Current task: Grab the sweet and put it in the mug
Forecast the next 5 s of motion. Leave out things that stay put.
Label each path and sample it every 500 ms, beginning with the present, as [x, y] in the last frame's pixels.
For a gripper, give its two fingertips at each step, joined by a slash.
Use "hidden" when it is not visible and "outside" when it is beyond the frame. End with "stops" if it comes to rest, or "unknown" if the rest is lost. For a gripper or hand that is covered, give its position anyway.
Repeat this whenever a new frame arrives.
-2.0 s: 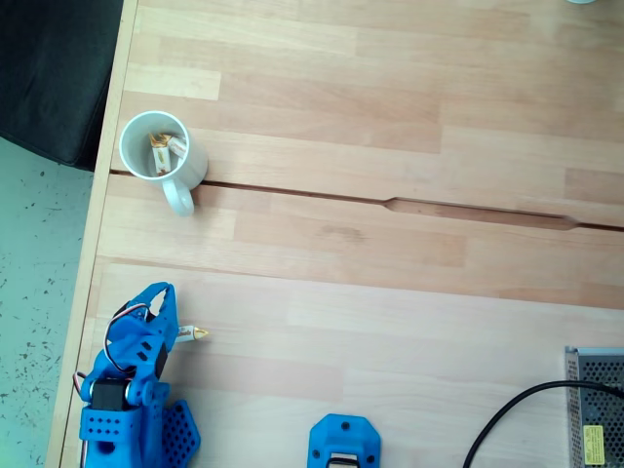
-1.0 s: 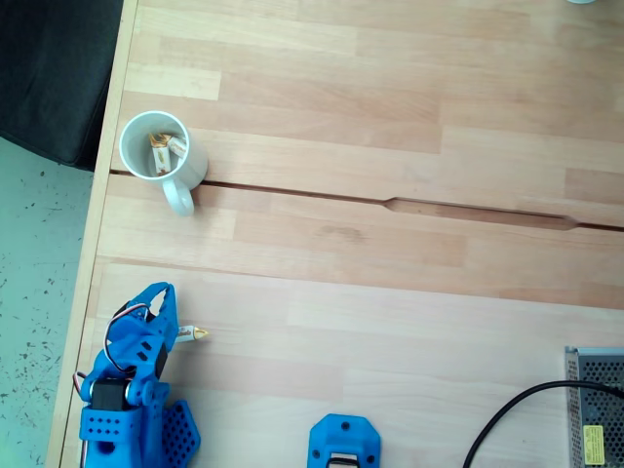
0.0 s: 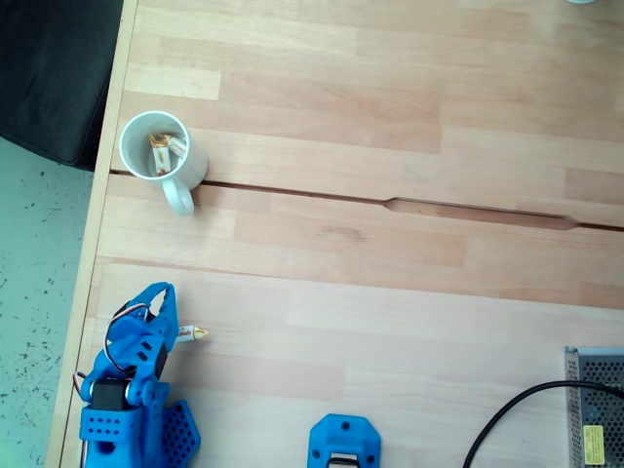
gripper: [171, 284]/[171, 284] [171, 284]/[171, 284] [171, 284]/[171, 284] [171, 284]/[171, 284] [171, 284]/[171, 284] [169, 279]/[169, 279] [155, 309]/[155, 309] [152, 338]/[151, 338] [156, 348]/[156, 348] [173, 345]/[159, 329] [188, 347]/[175, 329]

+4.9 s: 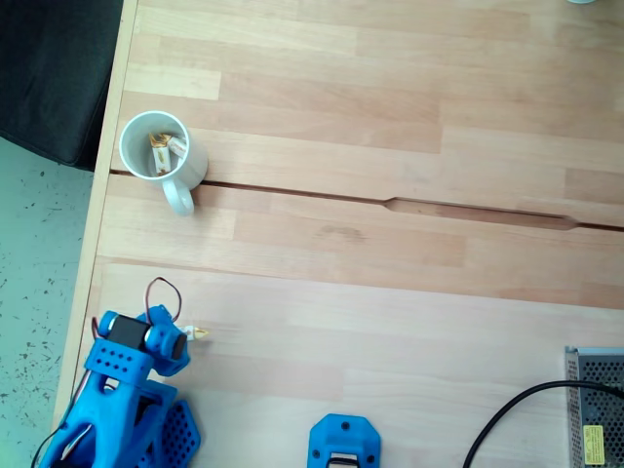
white and gold wrapped sweet: [180, 334] [181, 332] [181, 333] [185, 332] [159, 254] [150, 187] [166, 157] [137, 146] [142, 147] [143, 147] [164, 157]
gripper: [183, 351]/[169, 334] [196, 341]/[182, 324] [195, 346]/[182, 330] [197, 337]/[191, 331] [170, 220]/[163, 213] [158, 184]/[151, 177] [174, 153]/[167, 146] [144, 143]/[136, 137] [151, 143]/[142, 135] [151, 143]/[142, 134] [154, 141]/[127, 118]

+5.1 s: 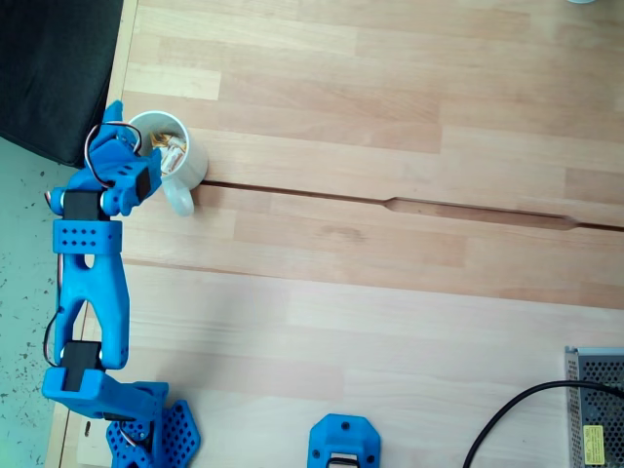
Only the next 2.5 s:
gripper: [154, 142]/[122, 113] [152, 142]/[148, 137] [122, 173]/[122, 173] [145, 280]/[145, 280] [160, 313]/[160, 312] [178, 311]/[178, 311]

